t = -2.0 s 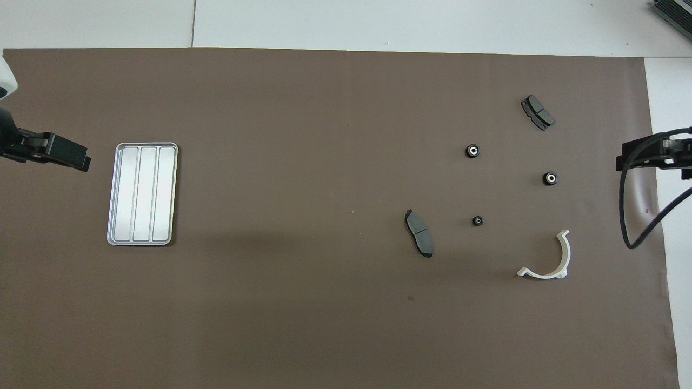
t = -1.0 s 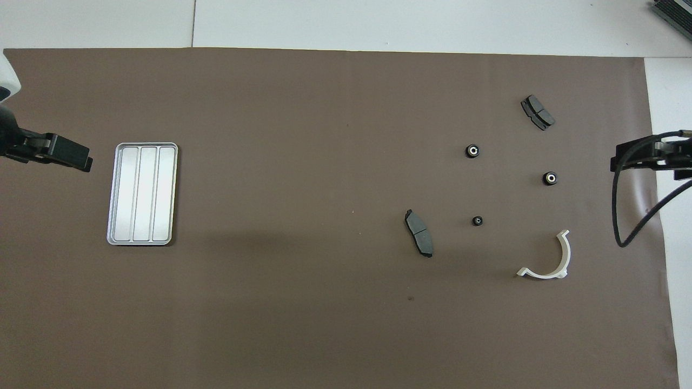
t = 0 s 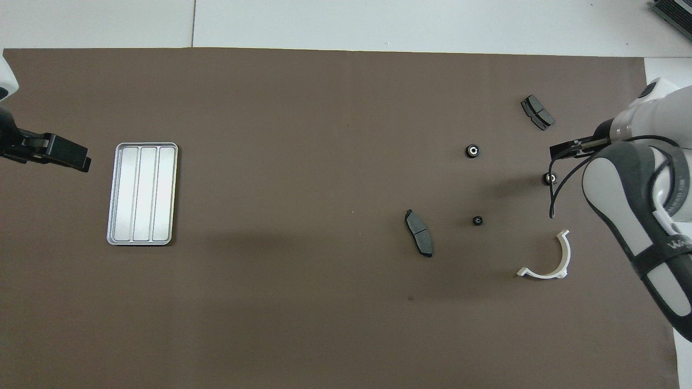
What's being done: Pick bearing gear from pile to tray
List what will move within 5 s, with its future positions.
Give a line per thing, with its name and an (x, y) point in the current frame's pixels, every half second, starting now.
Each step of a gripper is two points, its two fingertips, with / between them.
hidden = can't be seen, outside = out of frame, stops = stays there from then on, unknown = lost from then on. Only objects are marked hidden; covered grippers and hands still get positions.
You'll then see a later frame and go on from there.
robot's right gripper: (598, 146)/(556, 154) (577, 163)/(540, 172) (571, 173)/(537, 180) (565, 174)/(539, 180) (559, 174)/(543, 178) (559, 172)/(545, 175) (537, 160)/(521, 161) (454, 164)/(438, 163) (359, 180)/(344, 177) (320, 192)/(306, 188) (328, 194)/(305, 188)

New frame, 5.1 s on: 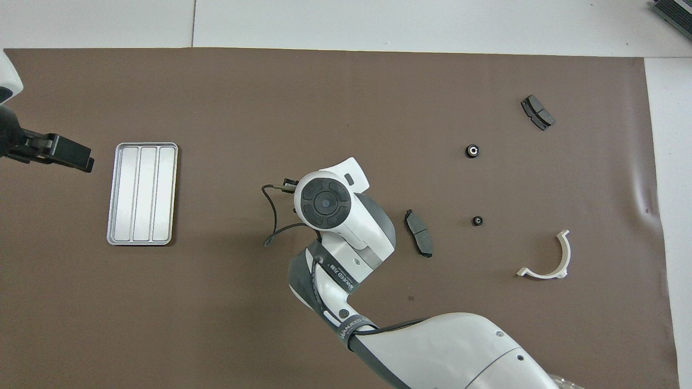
robot's left gripper: (85, 164)/(25, 156) (110, 155)/(52, 144) (215, 146)/(162, 148) (270, 162)/(225, 164) (302, 179)/(268, 179) (316, 179)/(285, 181) (317, 184)/(290, 186) (326, 196)/(299, 198) stops
robot's right gripper: (332, 194)/(303, 187) (405, 153)/(366, 144) (495, 127)/(456, 131) (497, 141)/(463, 150) (491, 146)/(464, 153) (482, 148)/(469, 151) (481, 140)/(468, 142) stops

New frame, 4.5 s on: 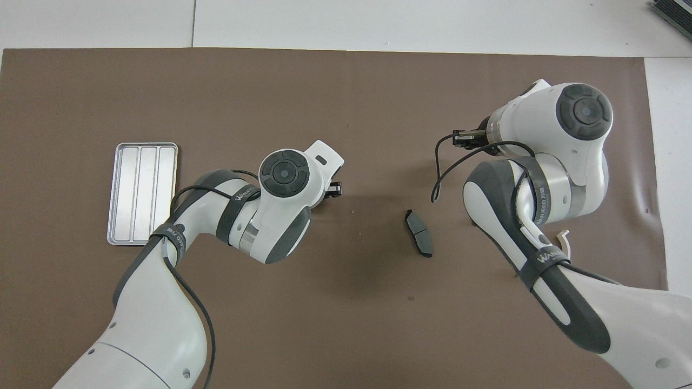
robot's left gripper: (324, 192)/(300, 194) (323, 192)/(302, 194) (320, 192)/(306, 194) (317, 190)/(303, 192) (281, 162)/(266, 164) (205, 151)/(190, 151) (148, 165)/(133, 162) (140, 184)/(127, 181) (145, 185)/(125, 179) (157, 174)/(133, 167) (229, 171)/(204, 171)
robot's right gripper: (477, 142)/(463, 142) (477, 142)/(463, 142) (477, 142)/(463, 142) (473, 143)/(459, 143) (453, 149)/(438, 147) (389, 170)/(374, 168) (344, 194)/(331, 191) (351, 193)/(328, 188) (365, 190)/(329, 181) (450, 159)/(409, 158) (507, 172)/(468, 179)

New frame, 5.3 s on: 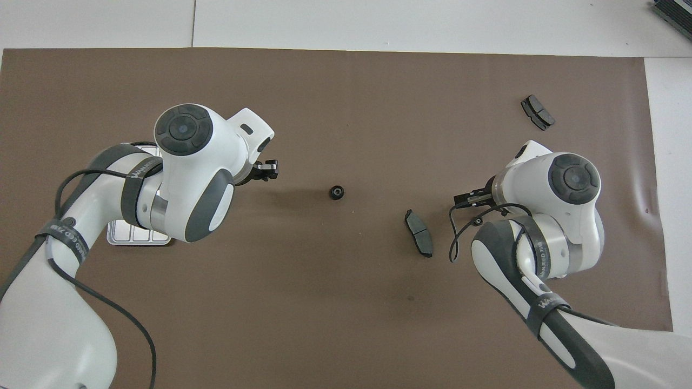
small black bearing gear: (477, 220) (477, 220) (477, 220) (477, 220) (477, 220) (476, 220) (477, 205) (481, 194) hidden hidden hidden
robot's left gripper: (261, 174)/(236, 175) (314, 182)/(293, 185) (336, 186)/(316, 189) (344, 190)/(326, 193) (346, 190)/(327, 192) (345, 190)/(328, 192) (345, 190)/(331, 193) (345, 190)/(331, 192) (341, 186)/(327, 188) (312, 166)/(298, 169) (226, 151)/(211, 151)
robot's right gripper: (501, 191)/(464, 199) (497, 212)/(469, 219) (493, 218)/(470, 224) (493, 220)/(470, 226) (488, 222)/(473, 226) (483, 224)/(474, 226) (482, 210)/(473, 212) (488, 195)/(478, 196) (486, 195)/(476, 196) (448, 194)/(439, 194) (386, 187)/(377, 186)

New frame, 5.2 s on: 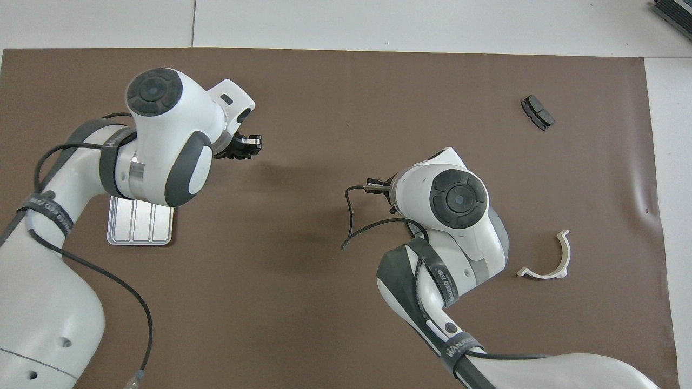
robot's left gripper: (192, 152)/(177, 150) (139, 183)/(126, 179) (143, 210)/(131, 205) (148, 213)/(126, 204) (155, 191)/(120, 179) (227, 183)/(193, 182) (289, 182)/(262, 187) (317, 178)/(298, 184) (335, 183)/(317, 188) (344, 189)/(327, 194) (345, 187)/(329, 192)
robot's right gripper: (367, 188)/(358, 186) (346, 196)/(338, 194) (346, 198)/(332, 195) (362, 195)/(326, 187) (436, 154)/(396, 147) (519, 125)/(473, 120) (608, 143)/(552, 137) (678, 180)/(615, 173) (669, 185)/(608, 179) stops

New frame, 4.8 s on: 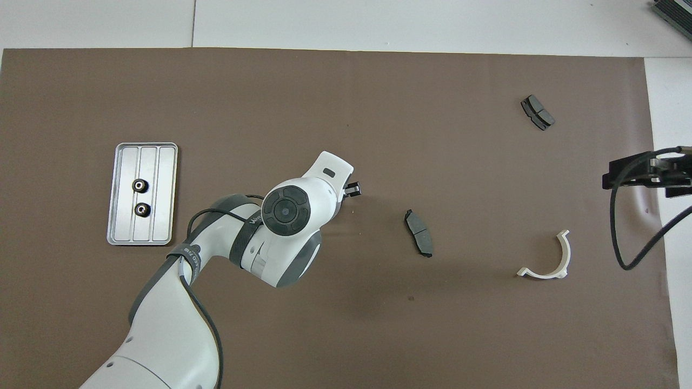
robot's left gripper: (345, 188)/(328, 193) (345, 188)/(329, 192) (342, 188)/(332, 191) (342, 188)/(333, 191) (333, 175)/(323, 178) (261, 154)/(251, 156) (189, 161)/(179, 161) (161, 176)/(151, 174) (155, 188)/(145, 185) (157, 188)/(140, 184) (156, 178)/(138, 174)

